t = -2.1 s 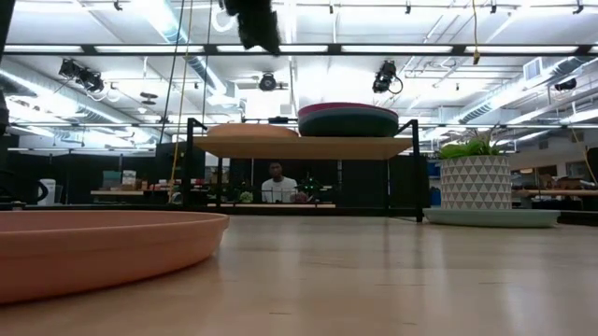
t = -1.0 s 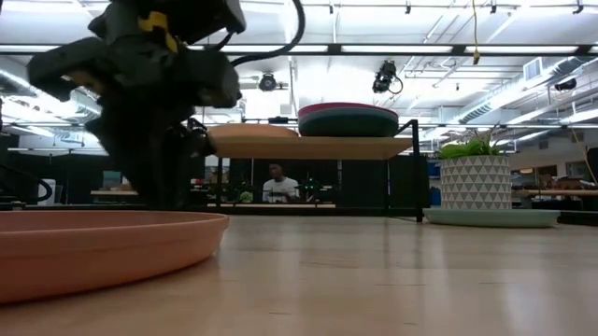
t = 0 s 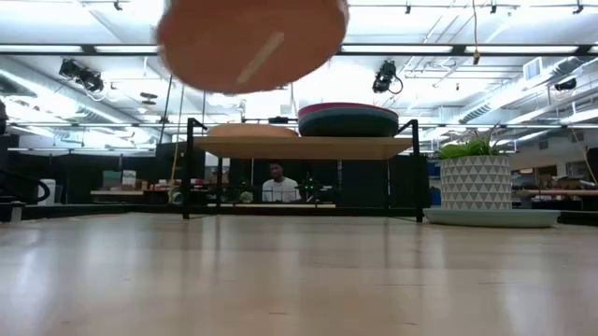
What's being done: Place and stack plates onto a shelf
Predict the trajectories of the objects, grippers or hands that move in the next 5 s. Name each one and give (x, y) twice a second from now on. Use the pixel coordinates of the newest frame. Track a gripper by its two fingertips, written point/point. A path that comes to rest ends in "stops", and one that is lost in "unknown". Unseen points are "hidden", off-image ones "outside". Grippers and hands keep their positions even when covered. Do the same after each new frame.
terracotta plate: (252, 30) (250, 76) (247, 123) (249, 123) (249, 123) (256, 126) stops
robot's left gripper: (248, 90)/(248, 90) (228, 83)/(228, 83) (216, 117)/(216, 117) (232, 105)/(240, 103) (237, 107)/(241, 106) (228, 140)/(233, 139) (244, 102)/(249, 100) (275, 68)/(276, 60) (254, 42)/(257, 32) (216, 11)/(219, 3) outside
robot's right gripper: outside outside outside outside (394, 33)/(394, 38) (387, 24)/(386, 30) (393, 28)/(393, 33) (458, 91)/(456, 96) (477, 157)/(475, 160) (485, 207)/(479, 205) (495, 231)/(492, 229)

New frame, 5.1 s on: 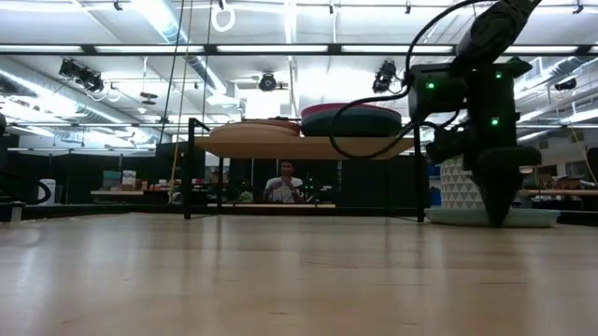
pale green plate: (492, 217) (519, 169) (416, 56) (296, 13) (259, 65) (255, 108) (255, 118) (255, 124) stops
robot's left gripper: outside outside outside outside outside outside outside (176, 31)/(177, 23) (179, 27)/(180, 19) stops
robot's right gripper: (497, 227)/(496, 226) (522, 148)/(522, 149) outside outside (262, 54)/(263, 55) (270, 97)/(270, 98) (296, 53)/(297, 56) outside/(415, 11) outside outside outside

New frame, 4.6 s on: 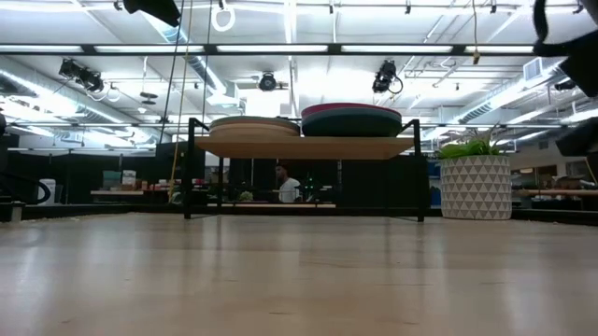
beige plate: hidden hidden hidden (477, 52) (293, 24) (257, 64) (255, 99) (255, 112) (255, 119) stops
robot's left gripper: (178, 26)/(180, 19) (178, 26)/(180, 18) (171, 16)/(174, 7) (177, 2)/outside (176, 0)/outside outside outside outside (182, 8)/outside (171, 57)/(173, 43) (165, 61)/(168, 47)
robot's right gripper: outside outside outside (440, 80)/(439, 81) (310, 48)/(310, 49) (287, 74)/(288, 74) (287, 109)/(291, 112) (301, 71)/(306, 77) (329, 41)/(333, 47) (358, 82)/(363, 91) (398, 68)/(401, 78)

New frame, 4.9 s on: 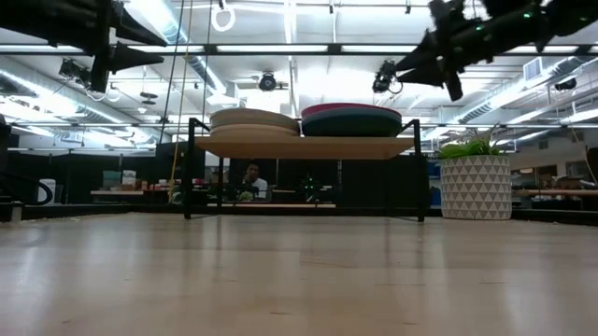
robot's left gripper: (166, 60)/(169, 46) (163, 69)/(167, 57) (164, 66)/(166, 59) (171, 80)/(171, 80) (172, 116)/(172, 115) (169, 138)/(169, 138) stops
robot's right gripper: (392, 70)/(396, 80) (421, 87)/(421, 87) (440, 104)/(440, 105) (460, 123)/(460, 123) (460, 121)/(461, 123) stops

